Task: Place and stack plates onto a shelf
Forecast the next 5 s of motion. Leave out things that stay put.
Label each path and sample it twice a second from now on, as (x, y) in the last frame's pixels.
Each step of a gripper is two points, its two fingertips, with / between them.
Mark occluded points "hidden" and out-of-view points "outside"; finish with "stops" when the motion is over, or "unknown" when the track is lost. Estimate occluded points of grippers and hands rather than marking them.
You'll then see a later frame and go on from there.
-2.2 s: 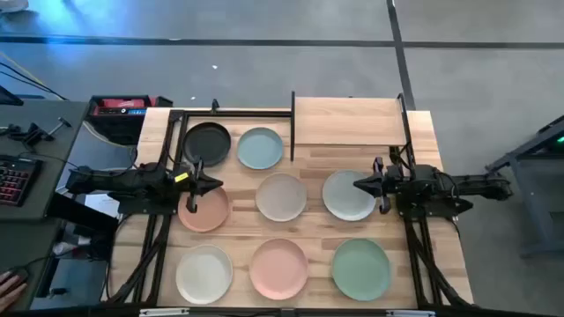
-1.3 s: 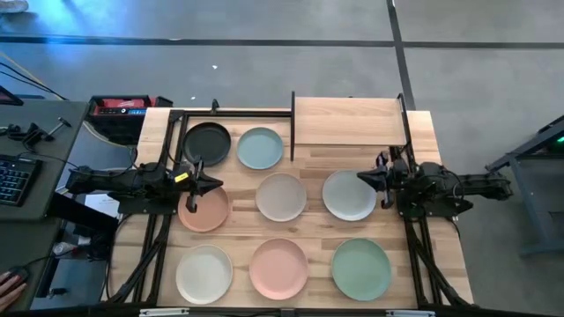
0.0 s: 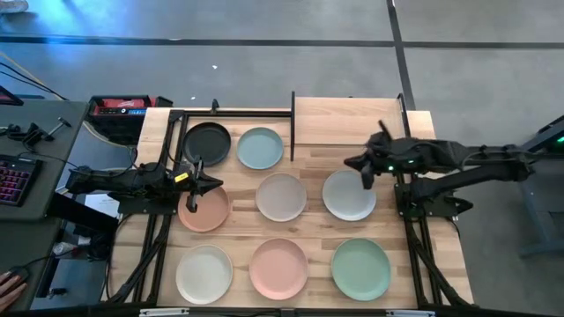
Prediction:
pale blue-white plate: (349, 195) (349, 195) (349, 195) (349, 195) (349, 195) (350, 195) (346, 196) (342, 197) (337, 198) (332, 197) (333, 176)
robot's right gripper: (342, 164)/(342, 164) (331, 187)/(331, 187) (328, 200)/(329, 199) (327, 212)/(331, 209) (329, 213)/(333, 210) (330, 212)/(333, 210) (331, 211)/(331, 211) (327, 209)/(327, 209) (321, 209)/(321, 209) (314, 207)/(314, 207) (317, 193)/(317, 193)

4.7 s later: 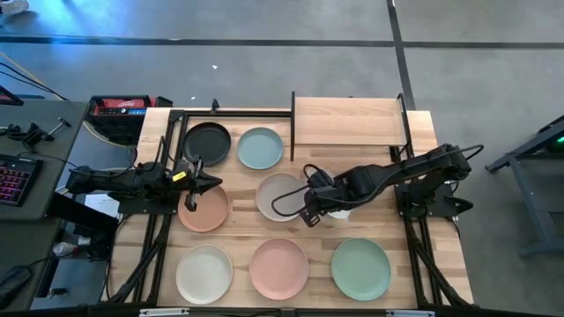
pale blue-white plate: (330, 193) (334, 166) (343, 136) (352, 114) (360, 103) (367, 100) (373, 97) (372, 108) (372, 115) (373, 118) (375, 119)
robot's left gripper: (222, 181)/(222, 181) (222, 181)/(222, 181) (222, 178)/(222, 178) (217, 168)/(217, 168) (217, 163)/(217, 163) (216, 161)/(216, 161) (216, 159)/(216, 159) stops
robot's right gripper: (315, 203)/(315, 203) (321, 179)/(321, 179) (331, 154)/(331, 154) (338, 129)/(338, 129) (348, 115)/(348, 115) (349, 103)/(349, 103) (356, 113)/(356, 113) (357, 123)/(357, 123) (360, 133)/(360, 133) (359, 138)/(359, 138) (362, 139)/(362, 139)

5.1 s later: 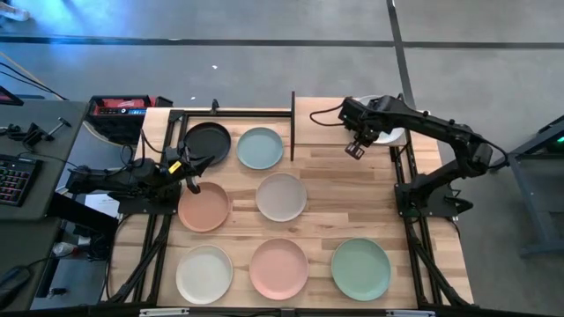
robot's left gripper: (215, 156)/(215, 156) (215, 156)/(215, 156) (214, 154)/(214, 154) (212, 151)/(212, 151) (202, 137)/(202, 137) (203, 127)/(203, 127) (215, 116)/(215, 116) (223, 124)/(226, 127) (221, 141)/(225, 144) (220, 149)/(224, 151) (220, 153)/(224, 156)
robot's right gripper: (362, 140)/(362, 140) (361, 142)/(363, 140) (359, 139)/(363, 134) (345, 134)/(348, 129) (334, 133)/(337, 129) (331, 138)/(334, 134) (328, 144)/(332, 140) stops

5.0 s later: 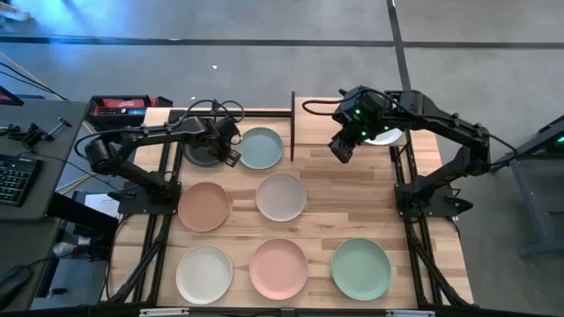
black plate: (207, 144) (207, 144) (207, 144) (206, 145) (209, 145) (219, 147) (238, 150) (260, 160) (279, 167) (285, 168) (287, 168)
robot's left gripper: (220, 153)/(224, 156) (220, 157)/(224, 160) (220, 159)/(224, 161) (221, 160)/(221, 160) (223, 160)/(223, 160) (223, 163)/(223, 163) (231, 172)/(231, 172) (242, 183)/(242, 183) (260, 187)/(260, 187) (264, 187)/(264, 187) (268, 187)/(268, 188)
robot's right gripper: (329, 146)/(332, 141) (330, 146)/(333, 142) (330, 146)/(333, 142) (330, 146)/(333, 142) (330, 144)/(334, 140) (331, 140)/(335, 136) (329, 145)/(334, 143) (326, 156)/(331, 154) (317, 166)/(322, 163) (312, 166)/(317, 163) (314, 164)/(314, 164)

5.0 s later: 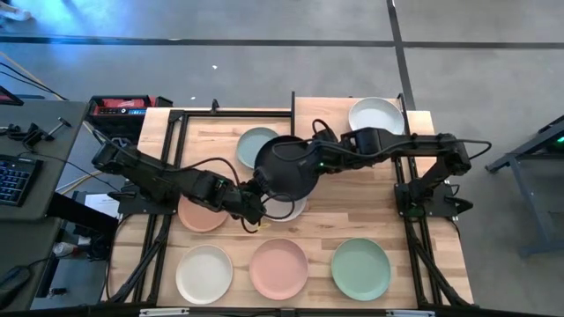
black plate: (287, 168) (290, 169) (302, 167) (319, 139) (340, 113) (356, 109) (375, 108) (381, 110) (378, 112) (375, 115) (375, 117)
robot's left gripper: (268, 187)/(268, 188) (268, 184)/(265, 188) (264, 188)/(261, 194) (264, 176)/(263, 184) (262, 158)/(262, 165) (258, 143)/(260, 150) (255, 138)/(258, 144) stops
robot's right gripper: (314, 164)/(314, 164) (314, 165)/(314, 165) (325, 159)/(325, 159) (344, 125)/(344, 125) (366, 103)/(366, 103) (380, 109)/(380, 109) (400, 116)/(400, 116) (400, 126)/(400, 126) (396, 127)/(396, 127) stops

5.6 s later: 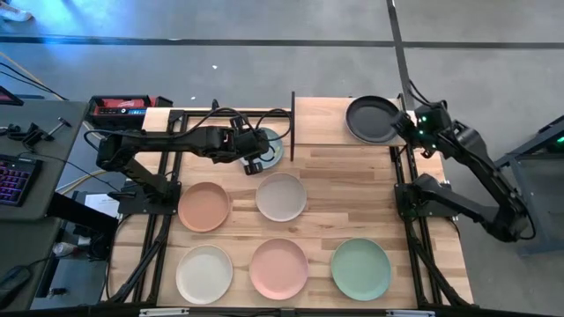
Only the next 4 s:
robot's left gripper: (257, 136)/(259, 143) (250, 146)/(253, 152) (235, 155)/(239, 160) (237, 170)/(240, 176) (242, 195)/(244, 201) (247, 213)/(249, 220) (252, 226)/(256, 232) (261, 234)/(264, 240) (264, 239)/(268, 245)
robot's right gripper: (396, 130)/(399, 133) (373, 124)/(375, 125) (362, 138)/(361, 136) (344, 176)/(343, 174) (331, 208)/(332, 205) (331, 225)/(333, 223) (333, 230)/(334, 227) stops

